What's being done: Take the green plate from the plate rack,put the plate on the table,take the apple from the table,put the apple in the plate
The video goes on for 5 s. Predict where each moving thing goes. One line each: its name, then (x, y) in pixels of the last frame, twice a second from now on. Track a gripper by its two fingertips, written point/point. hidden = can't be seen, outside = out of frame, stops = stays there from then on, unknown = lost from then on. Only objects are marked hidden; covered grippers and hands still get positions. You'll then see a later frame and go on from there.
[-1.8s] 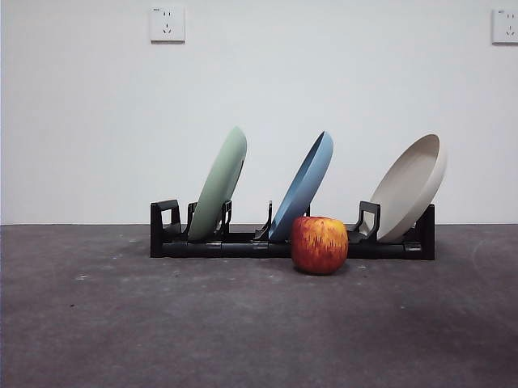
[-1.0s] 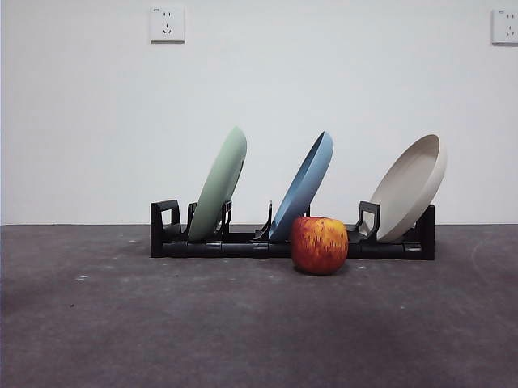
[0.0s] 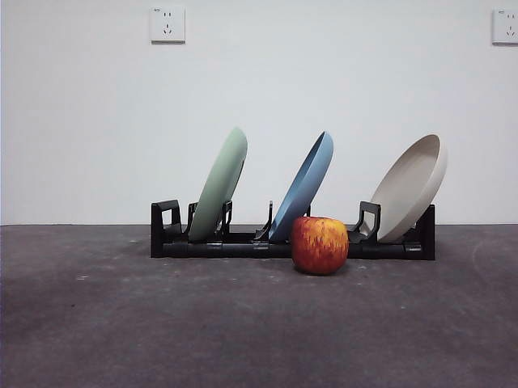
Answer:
green plate: (218, 184) (218, 184) (218, 184) (218, 184) (218, 184) (218, 184) (218, 184) (218, 184) (217, 182) (217, 174) (209, 119)
left gripper: outside outside outside outside (149, 58)/(189, 26) (199, 123)/(243, 100) (209, 159)/(253, 144) (225, 161)/(246, 156) (229, 155)/(239, 156) (227, 139)/(236, 140) (217, 76)/(226, 77)

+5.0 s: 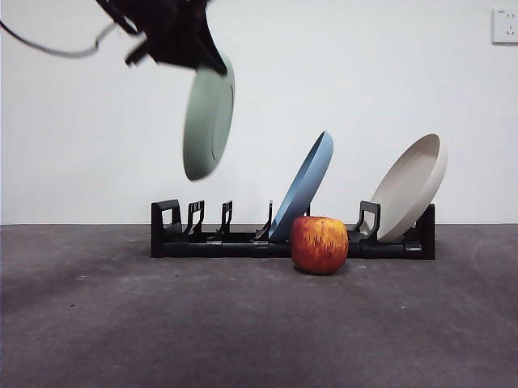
green plate: (209, 116) (173, 44) (173, 121) (179, 204) (205, 284) (210, 295) stops
red-yellow apple: (319, 245) (319, 245) (319, 245) (319, 245) (319, 245) (319, 245) (319, 245) (319, 245) (319, 245) (319, 244) (316, 212)
left gripper: (217, 73)/(226, 74) outside outside (199, 196)/(204, 209) (208, 284)/(214, 309) (236, 280)/(246, 300) outside outside outside outside outside
right gripper: outside outside outside outside outside outside (417, 2)/(474, 73) (360, 91)/(420, 134) (288, 205)/(351, 217) (285, 235)/(344, 241) (285, 202)/(339, 207)

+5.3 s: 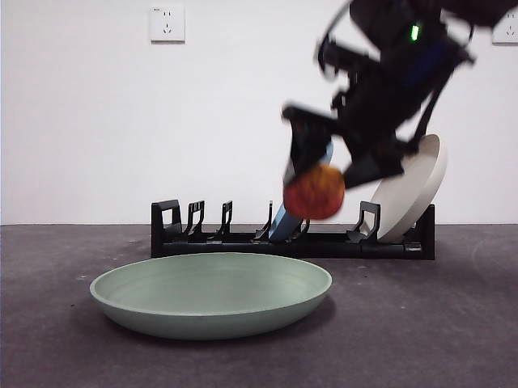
red-yellow apple: (314, 192) (226, 233) (221, 264) (230, 264) stops
right gripper: (286, 183)/(337, 186) (188, 227)/(251, 225) (182, 256)/(247, 249) (197, 176)/(280, 186) (372, 0)/(447, 63) outside outside outside outside outside outside

